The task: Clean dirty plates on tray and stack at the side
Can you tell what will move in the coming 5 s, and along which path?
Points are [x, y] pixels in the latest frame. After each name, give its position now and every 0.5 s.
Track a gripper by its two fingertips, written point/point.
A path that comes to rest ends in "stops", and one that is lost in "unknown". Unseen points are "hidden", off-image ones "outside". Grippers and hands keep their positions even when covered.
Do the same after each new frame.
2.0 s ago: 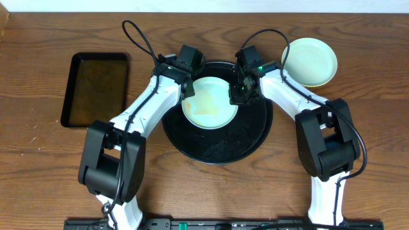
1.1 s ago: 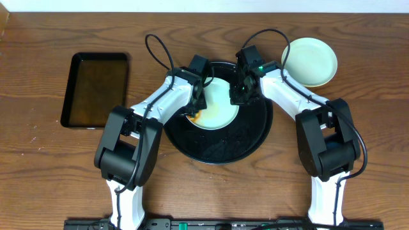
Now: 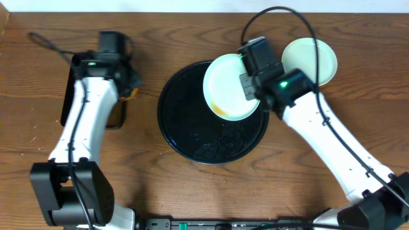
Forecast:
pale green plate: [232, 87] [233, 73] [232, 67] [229, 72] [258, 70] [319, 61] [312, 61] stops
green and orange sponge: [128, 89] [109, 95] [97, 99] [94, 100] [93, 100] [93, 100] [92, 97] [92, 98] [92, 100] stops
robot's left gripper: [121, 87]/[123, 86] [94, 91]/[95, 90] [90, 99]/[91, 98] [90, 99]/[91, 98] [90, 100]/[91, 99] [90, 100]/[91, 99] [90, 99]/[91, 98] [88, 97]/[89, 96] [73, 75]/[75, 74] [82, 92]/[99, 77] [83, 102]/[102, 84]
robot's right gripper: [259, 75]/[259, 75] [247, 52]/[247, 52] [246, 41]/[246, 41] [239, 64]/[239, 64] [281, 50]/[281, 50] [349, 67]/[349, 67] [321, 67]/[331, 74] [238, 77]/[265, 79] [239, 75]/[266, 77] [233, 81]/[261, 83] [242, 95]/[271, 94]

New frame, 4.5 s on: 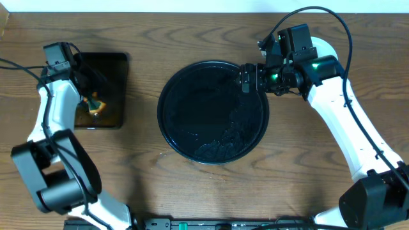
robot's left gripper: [82, 92]/[99, 77] [83, 102]/[102, 84] [84, 106]/[104, 87] stops
robot's right gripper: [233, 81]/[261, 83] [242, 95]/[271, 94] [275, 125]/[311, 121] [275, 124]/[312, 121] [311, 122]/[352, 126] [323, 142]/[366, 148] [309, 129]/[346, 132] [305, 127]/[342, 125] [303, 131]/[340, 130] stops

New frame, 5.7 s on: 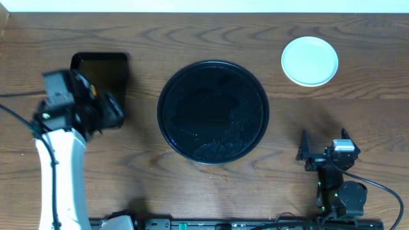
robot's left gripper: [97, 121]/[119, 107] [114, 135]/[136, 127] [120, 137]/[142, 132] [125, 136]/[149, 134] [124, 131]/[149, 131] [122, 130]/[149, 132] [118, 131]/[145, 132] stops

